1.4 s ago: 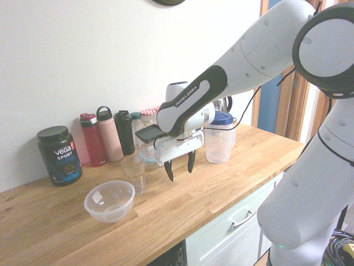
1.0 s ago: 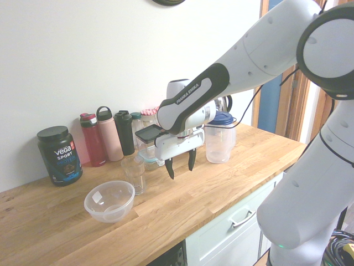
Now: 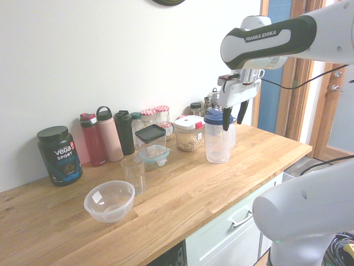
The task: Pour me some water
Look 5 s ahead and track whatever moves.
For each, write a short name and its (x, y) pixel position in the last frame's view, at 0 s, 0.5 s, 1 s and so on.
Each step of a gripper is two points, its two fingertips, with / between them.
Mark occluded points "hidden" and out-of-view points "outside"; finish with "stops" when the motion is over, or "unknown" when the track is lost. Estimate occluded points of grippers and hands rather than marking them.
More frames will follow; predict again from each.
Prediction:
clear pitcher with blue lid: (219, 137) (219, 137) (219, 137) (219, 137) (219, 136) (220, 128) (199, 133) (184, 139) (176, 146) (169, 147) (166, 146)
robot gripper: (226, 131)/(239, 124) (228, 138)/(241, 131) (225, 137)/(238, 132) (226, 136)/(235, 132) (228, 134)/(233, 131) (231, 124)/(234, 121) (211, 124)/(212, 121) (194, 125)/(195, 122) (182, 127)/(182, 125) (171, 130)/(172, 128) (168, 129)/(169, 127)

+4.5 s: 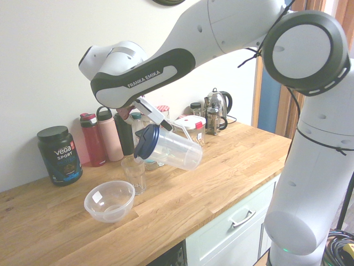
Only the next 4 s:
clear pitcher with blue lid: (169, 147) (166, 147) (162, 135) (184, 112) (210, 119) (214, 128) (219, 123) (219, 133) (219, 134)
robot gripper: (171, 130)/(173, 127) (168, 130)/(169, 127) (168, 117)/(169, 115) (195, 96)/(196, 93) (223, 107)/(225, 105) (227, 123)/(231, 119) (229, 125)/(235, 121) (227, 135)/(233, 130) (226, 134)/(232, 130)

